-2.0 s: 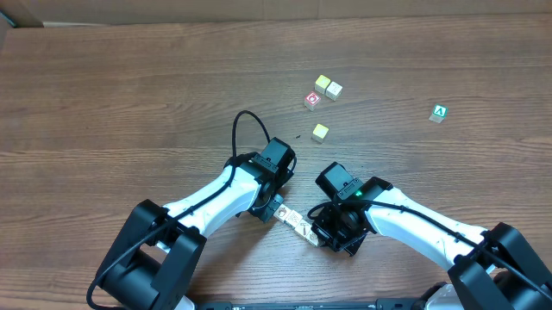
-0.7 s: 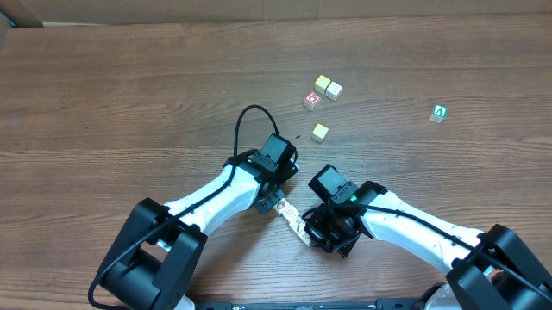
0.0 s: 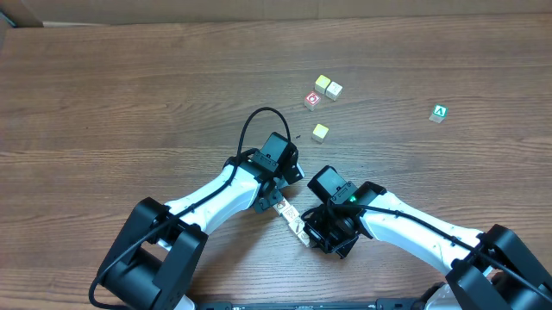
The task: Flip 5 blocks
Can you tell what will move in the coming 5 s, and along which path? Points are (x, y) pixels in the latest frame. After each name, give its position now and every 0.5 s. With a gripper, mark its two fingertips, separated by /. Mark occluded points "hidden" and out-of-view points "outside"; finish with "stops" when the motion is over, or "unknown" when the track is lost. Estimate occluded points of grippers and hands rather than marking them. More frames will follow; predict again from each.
white wooden picture block: (298, 226) (293, 228) (291, 229) (289, 229) stops
white wooden picture block: (307, 238) (301, 240) (299, 241) (297, 242) (295, 242) stops
robot's right gripper: (312, 246)/(312, 246) (307, 248)/(307, 248) (304, 248)/(304, 248) (304, 248)/(304, 248) (305, 247)/(305, 247) (301, 248)/(301, 248) (299, 248)/(299, 248) stops

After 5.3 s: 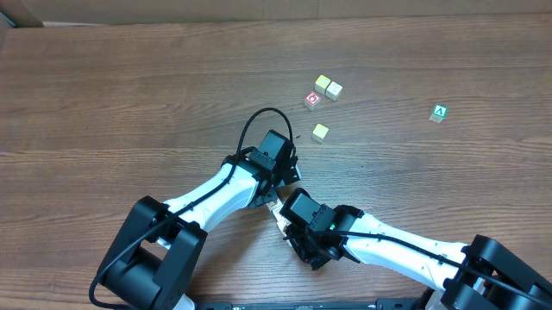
white wooden picture block: (274, 204) (274, 203) (274, 203) (273, 202) (273, 201) (272, 200) (272, 198) (273, 196) (274, 193) (276, 190) (275, 189)
white wooden picture block: (281, 214) (280, 214) (279, 214) (278, 213) (277, 212) (276, 211) (276, 210) (277, 208) (277, 204) stops
robot's left gripper: (258, 184)/(258, 184) (259, 182)/(259, 182) (260, 180)/(260, 180) (262, 178)/(262, 179) (262, 178)/(262, 178) (263, 177)/(263, 177) (261, 174)/(261, 175) (264, 172)/(264, 172) (266, 170)/(266, 170) (269, 166)/(269, 166) (270, 164)/(270, 164)
robot's right gripper: (297, 246)/(297, 246) (293, 247)/(293, 247) (289, 247)/(289, 247) (288, 247)/(288, 247) (288, 246)/(288, 246) (285, 247)/(285, 247) (284, 244)/(284, 245) (284, 243)/(284, 243) (284, 241)/(284, 241) stops

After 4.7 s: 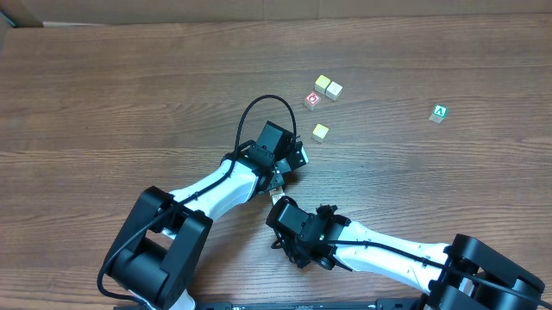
robot's left gripper: (269, 165)/(269, 165) (270, 164)/(270, 164) (269, 162)/(269, 162) (269, 162)/(269, 162) (268, 163)/(268, 163) (270, 157)/(270, 157) (269, 157)/(269, 157) (268, 156)/(268, 156) (268, 154)/(268, 154) stops
robot's right gripper: (285, 238)/(285, 238) (285, 237)/(285, 237) (285, 237)/(285, 237) (285, 237)/(285, 237) (285, 236)/(285, 236) (285, 236)/(285, 236) (284, 235)/(284, 235) (280, 236)/(280, 236) (278, 235)/(278, 235) stops

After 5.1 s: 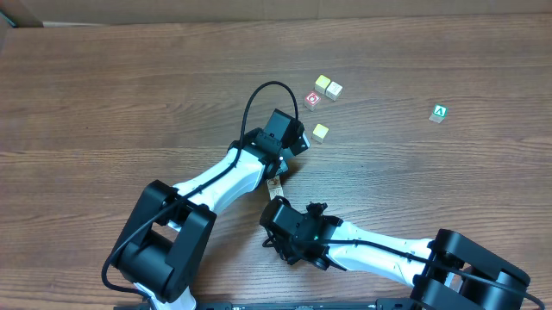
robot's left gripper: (267, 150)/(267, 150) (260, 126)/(260, 126) (241, 108)/(241, 108) (242, 168)/(242, 168) (249, 206)/(249, 206) (257, 205)/(257, 205) (260, 206)/(260, 206) (264, 207)/(265, 207) (260, 210)/(260, 210) (262, 207)/(262, 207) (266, 204)/(266, 204)
robot's right gripper: (274, 235)/(274, 235) (270, 243)/(270, 243) (301, 264)/(301, 264) (319, 245)/(319, 245) (322, 242)/(322, 242) (321, 241)/(321, 241) (318, 239)/(318, 240) stops

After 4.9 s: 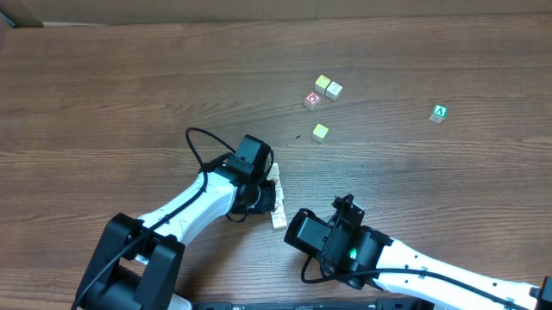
robot's left gripper: (265, 204)/(265, 204) (267, 204)/(267, 204) (254, 217)/(254, 217) (251, 220)/(251, 220) (250, 220)/(251, 220) (250, 220)/(251, 220) (250, 220)/(251, 220) (250, 220)/(251, 220) (251, 219)/(251, 219) (233, 188)/(233, 188) (156, 189)/(156, 189)
robot's right gripper: (317, 238)/(317, 238) (317, 238)/(317, 238) (307, 229)/(307, 229) (302, 200)/(302, 200) (295, 199)/(295, 199) (289, 200)/(289, 200) (287, 199)/(287, 199) (287, 199)/(287, 199) (288, 198)/(288, 198) (310, 186)/(310, 186) (366, 139)/(367, 139)

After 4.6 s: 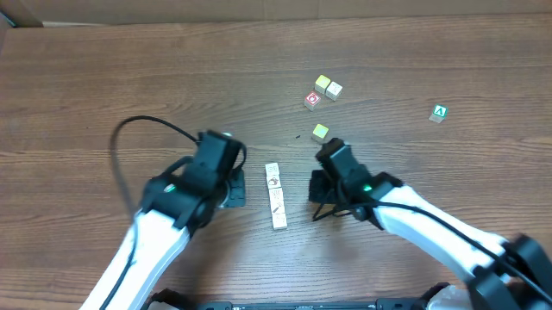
robot's left gripper: (224, 182)/(224, 182) (129, 214)/(130, 214) (65, 280)/(114, 290) (61, 279)/(120, 290) (61, 279)/(120, 290) (62, 290)/(122, 293) (81, 246)/(141, 251) (184, 179)/(233, 211) (178, 173)/(224, 191) (162, 182)/(206, 184) (158, 182)/(204, 184)
robot's right gripper: (317, 183)/(317, 183) (377, 127)/(383, 127) (414, 116)/(473, 119) (407, 126)/(466, 128) stops

